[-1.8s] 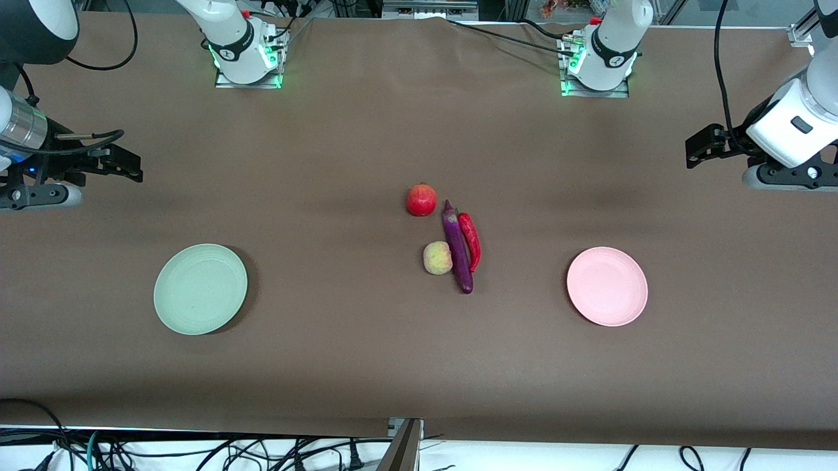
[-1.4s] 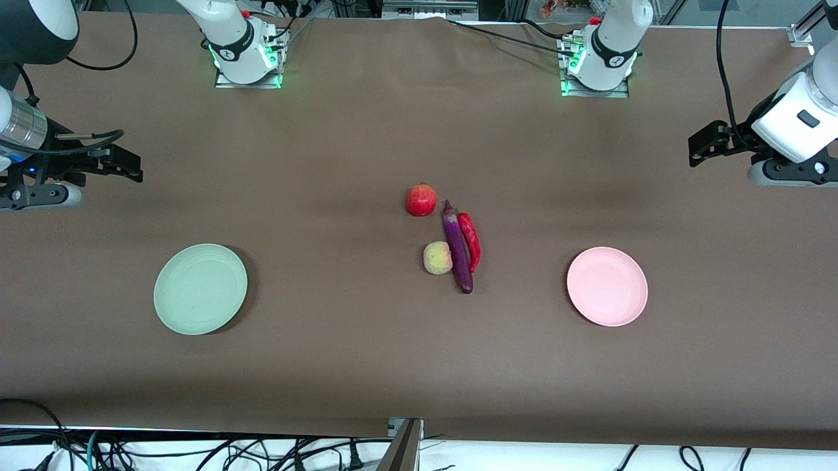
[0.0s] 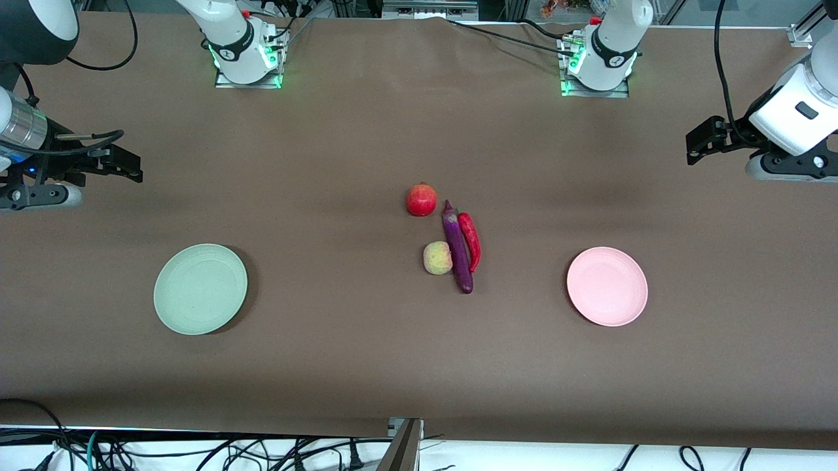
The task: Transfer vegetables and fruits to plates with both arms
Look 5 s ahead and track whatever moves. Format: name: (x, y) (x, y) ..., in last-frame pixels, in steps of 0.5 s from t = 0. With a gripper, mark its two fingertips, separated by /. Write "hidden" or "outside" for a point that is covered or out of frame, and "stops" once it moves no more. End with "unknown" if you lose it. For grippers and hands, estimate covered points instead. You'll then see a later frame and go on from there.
robot's left gripper: (691, 159)/(749, 161) (684, 158)/(745, 164) (684, 157)/(745, 167) (737, 156)/(794, 161) (719, 131)/(779, 140) (713, 125)/(773, 135) (713, 126)/(773, 137) (720, 130)/(781, 140) (731, 131)/(794, 140) stops
robot's right gripper: (86, 182)/(138, 178) (85, 182)/(138, 178) (86, 182)/(138, 178) (86, 182)/(138, 178) (86, 183)/(138, 179) (86, 183)/(138, 180) (99, 192)/(149, 187) (122, 201)/(169, 195) (239, 220)/(281, 216) (346, 216)/(384, 219) (389, 210)/(424, 216)

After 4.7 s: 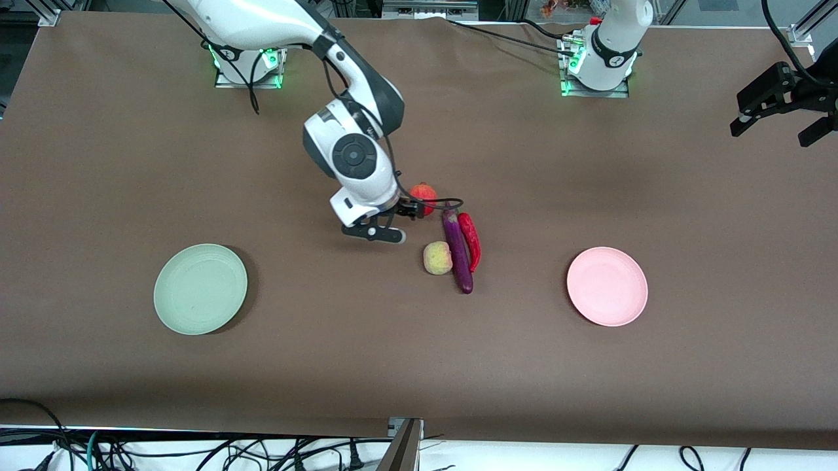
red pomegranate: (422, 200) (422, 200) (422, 200) (422, 200) (422, 200) (422, 200) (414, 209) (333, 237) (230, 271) (194, 289) (180, 289)
robot's left gripper: (734, 132)/(797, 140) (737, 134)/(798, 142) (738, 139)/(799, 146) (737, 138)/(798, 146) (734, 124)/(793, 131) (755, 124)/(816, 127) (750, 130)/(809, 134) (746, 123)/(805, 126) (704, 114)/(759, 119) (558, 165)/(604, 162) (486, 197)/(524, 190)
robot's right gripper: (375, 211)/(410, 217) (398, 208)/(432, 216) (409, 202)/(442, 208) (406, 205)/(439, 210) (407, 206)/(439, 211) (410, 206)/(438, 210) (405, 213)/(433, 215) (340, 237)/(371, 238) (215, 284)/(246, 279) (183, 300)/(212, 292) (169, 300)/(198, 291)

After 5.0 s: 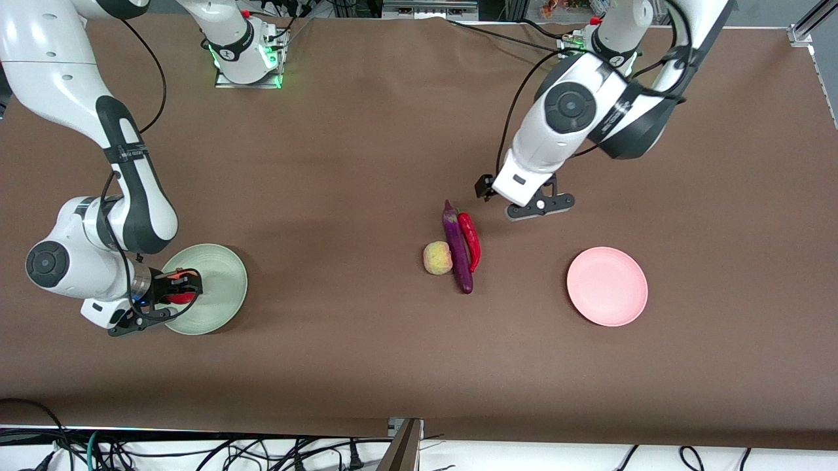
red chili pepper: (470, 241) (470, 241) (470, 241) (470, 241) (475, 240) (475, 240) (475, 243) (510, 262) (577, 284) (582, 286) (584, 287)
robot's left gripper: (485, 197)/(524, 190) (476, 235)/(511, 226) (465, 249)/(497, 238) (462, 246)/(489, 237) (465, 247)/(488, 238) (472, 245)/(480, 242) (474, 248)/(481, 245) (505, 268)/(514, 266) (573, 289)/(582, 290) (577, 289)/(590, 291) (563, 287)/(596, 290)
robot's right gripper: (169, 300)/(198, 291) (166, 300)/(194, 290) (162, 301)/(194, 290) (175, 307)/(210, 295) (242, 294)/(277, 289) (300, 275)/(336, 275) (358, 260)/(392, 264) (402, 246)/(435, 251) (411, 249)/(444, 253) (417, 252)/(449, 254) (420, 255)/(453, 256)

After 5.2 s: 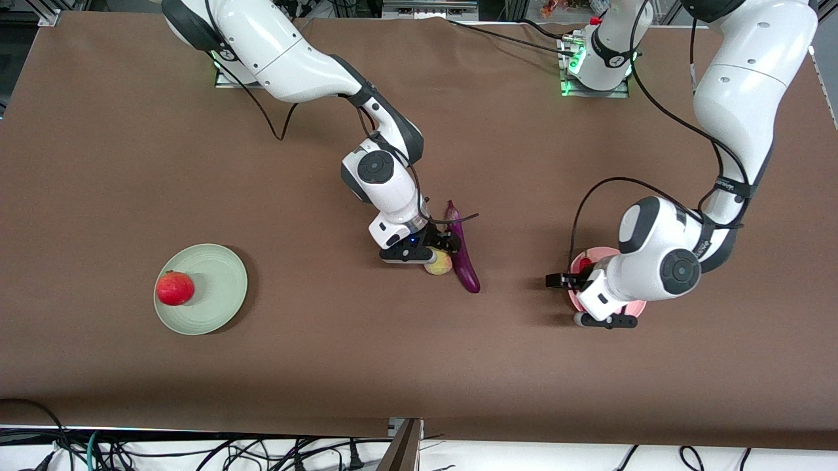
yellow peach: (437, 258) (437, 258) (408, 272) (319, 293) (232, 296) (212, 291) (213, 291) (211, 284) stops
purple eggplant: (461, 249) (461, 249) (461, 249) (461, 249) (462, 249) (471, 254) (494, 268) (556, 267) (603, 279) (608, 286) (603, 288)
robot's left gripper: (549, 283)/(582, 285) (505, 270)/(539, 267) (490, 265)/(524, 260) (462, 254)/(497, 250) (449, 253)/(482, 251) (456, 260)/(477, 258) (481, 278)/(495, 277) (545, 282)/(561, 283) (597, 294)/(612, 298) (593, 295)/(607, 299) (592, 295)/(615, 301)
robot's right gripper: (420, 255)/(453, 256) (423, 260)/(451, 260) (415, 272)/(441, 273) (297, 288)/(325, 291) (214, 292)/(244, 290) (194, 289)/(223, 286) (198, 290)/(226, 286) (178, 293)/(218, 287) (140, 263)/(185, 256) (109, 209)/(159, 203) (93, 169)/(146, 161)

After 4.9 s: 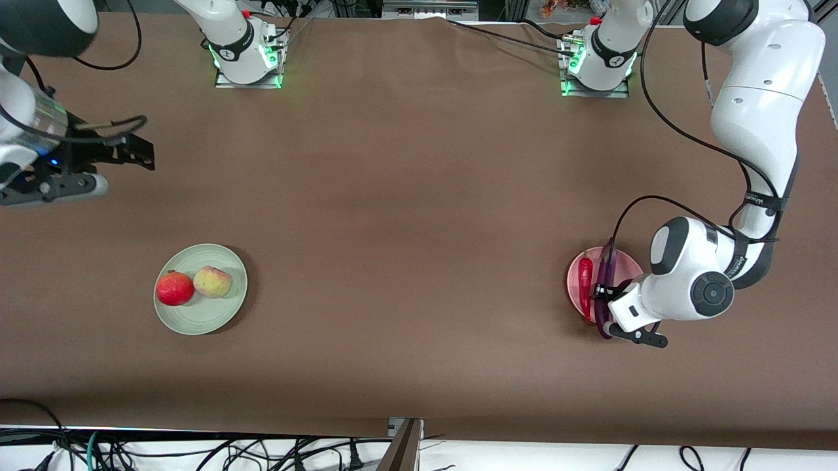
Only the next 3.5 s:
robot's left gripper: (593, 295)/(613, 300) (592, 287)/(626, 296) (630, 254)/(674, 266) (674, 180)/(732, 190) (673, 163)/(732, 175) (700, 165)/(757, 172) (665, 169)/(720, 175) (711, 176)/(766, 175)
robot's right gripper: (97, 173)/(150, 166) (87, 151)/(141, 144) stops

